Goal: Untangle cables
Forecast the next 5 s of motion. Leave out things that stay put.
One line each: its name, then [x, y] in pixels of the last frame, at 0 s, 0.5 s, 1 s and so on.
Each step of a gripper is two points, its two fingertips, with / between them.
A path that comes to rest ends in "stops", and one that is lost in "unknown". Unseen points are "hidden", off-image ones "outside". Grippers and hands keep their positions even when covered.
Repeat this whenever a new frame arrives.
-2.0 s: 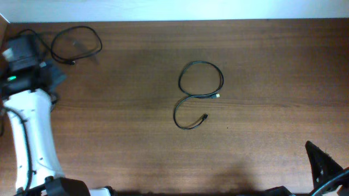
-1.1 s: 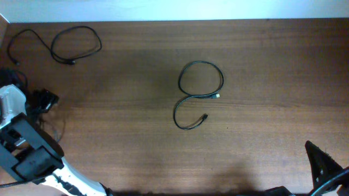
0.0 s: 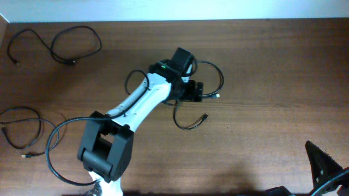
black USB cable: [198, 94] [198, 94] [198, 94] [190, 93] [152, 90] [113, 87] [98, 89] [97, 93] [105, 92] [115, 88] [119, 87]
robot's left gripper: [175, 97]/[200, 97] [178, 79]/[205, 76] [188, 73]/[213, 58] [191, 107]/[205, 90] [204, 102]/[205, 101] [115, 79]/[115, 79] [91, 103]/[104, 88] [64, 103]/[84, 80] [75, 143]/[77, 126] [83, 109]/[86, 105] [79, 77]/[92, 67]

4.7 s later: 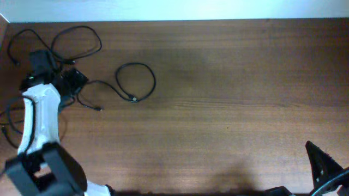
black USB cable: [119, 87] [119, 87] [119, 87] [104, 90] [93, 99] stops
robot's left gripper: [65, 102]/[83, 82] [136, 58]/[136, 58] [164, 70]/[164, 70] [132, 80]/[132, 80] [102, 80]/[112, 79] [53, 175]/[94, 169] [52, 182]/[90, 172] [82, 126]/[112, 120] [97, 119]/[125, 119] stops

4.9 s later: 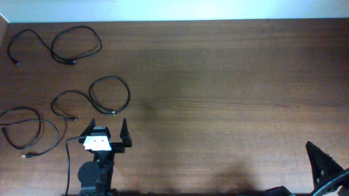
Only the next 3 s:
robot's right gripper: [301, 141]/outside [319, 165]/outside [275, 111]/[312, 112] [264, 115]/[297, 116] [259, 118]/[289, 119] stops

